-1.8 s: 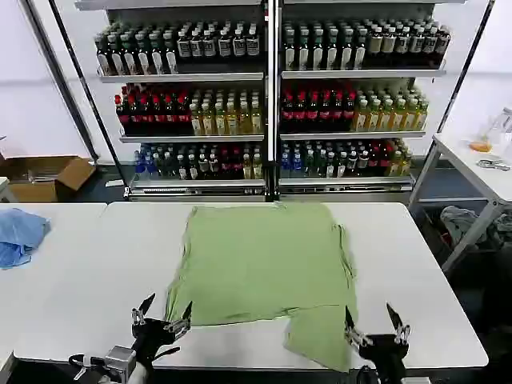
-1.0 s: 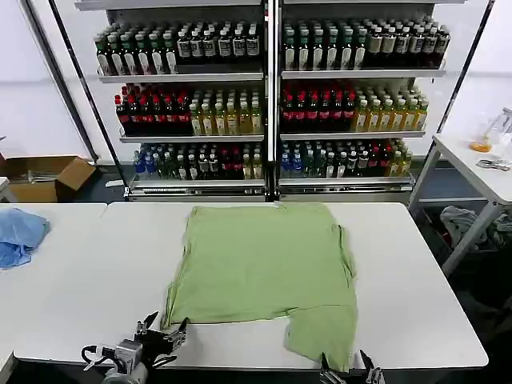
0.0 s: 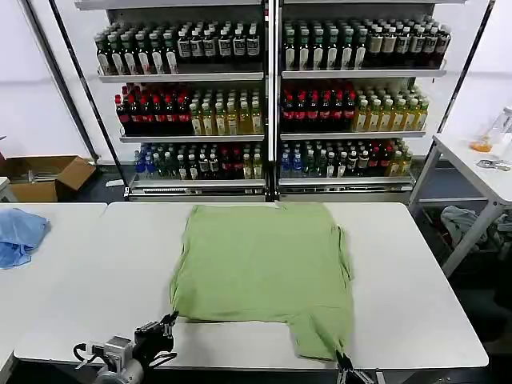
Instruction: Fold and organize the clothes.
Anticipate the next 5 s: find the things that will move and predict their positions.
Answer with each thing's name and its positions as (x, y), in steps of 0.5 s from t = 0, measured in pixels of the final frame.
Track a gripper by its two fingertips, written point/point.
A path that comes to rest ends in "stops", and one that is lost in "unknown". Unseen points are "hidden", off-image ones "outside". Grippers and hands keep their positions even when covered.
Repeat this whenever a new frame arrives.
green shirt: (267, 270) (268, 264) (268, 259) (268, 254) (267, 253) (266, 252) (266, 252) (263, 251) (260, 253) (264, 260) (267, 273)
robot's left gripper: (178, 309)/(179, 310) (174, 297)/(175, 298) (175, 287)/(176, 287) (178, 276)/(179, 277) (171, 268)/(197, 275) (171, 272)/(197, 278) (185, 286)/(191, 287) (186, 286)/(189, 287) (182, 288)/(184, 288) (181, 294)/(182, 294) (173, 314)/(197, 324)
robot's right gripper: (344, 343)/(344, 343) (365, 316)/(365, 316) (365, 279)/(365, 279) (354, 257)/(354, 257) (332, 258)/(358, 250) (334, 267)/(361, 260) (346, 281)/(346, 281) (341, 283)/(341, 283) (344, 283)/(344, 283) (358, 287)/(358, 287) (361, 320)/(377, 317)

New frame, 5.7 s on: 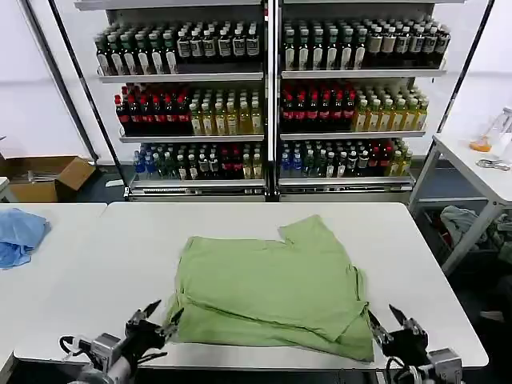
green shirt: (270, 292) (270, 292) (270, 292) (270, 292) (270, 292) (267, 290) (265, 290) (265, 292) (265, 294) (265, 302) (265, 306)
robot's left gripper: (160, 297)/(189, 307) (155, 268)/(183, 272) (169, 245)/(194, 248) (180, 235)/(203, 238) (198, 238)/(201, 238) (197, 239)/(199, 239) (190, 230)/(192, 230) (191, 231)/(193, 231) (182, 246)/(183, 246) (170, 267)/(195, 274) (164, 266)/(191, 273)
robot's right gripper: (360, 301)/(391, 293) (342, 258)/(369, 254) (323, 228)/(347, 226) (311, 218)/(333, 217) (316, 226)/(316, 226) (316, 228)/(316, 228) (317, 213)/(317, 213) (331, 211)/(331, 211) (345, 232)/(345, 232) (339, 267)/(364, 265) (339, 281)/(367, 279)

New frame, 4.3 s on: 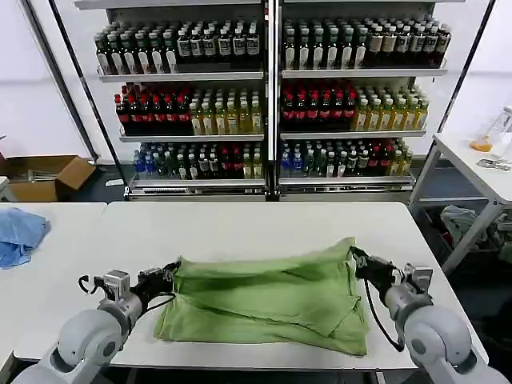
green shirt: (265, 301) (265, 304) (265, 306) (265, 306) (261, 306) (241, 304) (170, 292) (194, 293) (205, 298) stops
robot's left gripper: (182, 263)/(183, 263) (169, 269)/(195, 276) (159, 274)/(188, 278) (177, 289)/(183, 289) (185, 298)/(185, 297) (155, 288)/(156, 288) (93, 251)/(94, 251) (167, 248)/(167, 247) (212, 264)/(234, 257) (229, 268)/(253, 266) (176, 265)/(201, 263)
robot's right gripper: (351, 251)/(351, 251) (339, 277)/(366, 275) (336, 284)/(364, 281) (337, 289)/(365, 286) (340, 289)/(368, 286) (341, 284)/(369, 281) (339, 280)/(367, 277) (337, 278)/(365, 275) (336, 277)/(363, 274) stops

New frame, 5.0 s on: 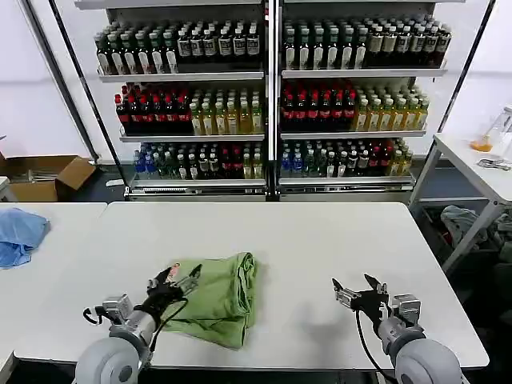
green shirt: (206, 298) (208, 298) (211, 297) (211, 297) (178, 286) (129, 256) (157, 265) (214, 281) (233, 282) (239, 281) (241, 281)
robot's left gripper: (176, 265)/(201, 263) (161, 279)/(185, 273) (182, 278)/(183, 278) (181, 277)/(181, 277) (155, 258)/(155, 257) (94, 211)/(95, 211) (181, 242)/(182, 242) (256, 272)/(258, 273) (283, 262)/(309, 269) (240, 247)/(267, 249) (184, 261)/(212, 258)
robot's right gripper: (332, 276)/(360, 272) (335, 275)/(362, 272) (335, 275)/(363, 271) (337, 273)/(365, 270) (340, 267)/(368, 263) (339, 265)/(368, 261) (337, 264)/(365, 260) (339, 261)/(368, 257) (335, 257)/(363, 253) (307, 256)/(333, 254) (289, 260)/(290, 260)

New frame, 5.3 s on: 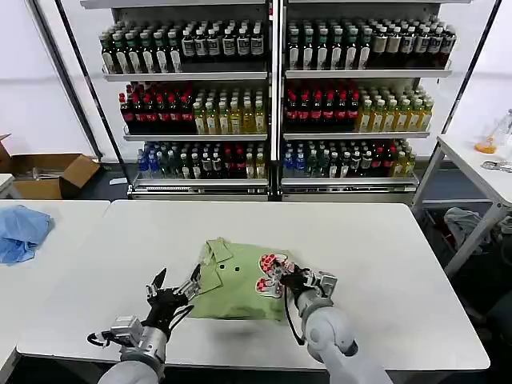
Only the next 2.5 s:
green shirt: (242, 281) (251, 275) (277, 262) stops
robot's right gripper: (281, 260)/(281, 260) (285, 251)/(285, 251) (301, 235)/(324, 232) (322, 230)/(348, 224) (344, 253)/(375, 249) (353, 259)/(387, 256)

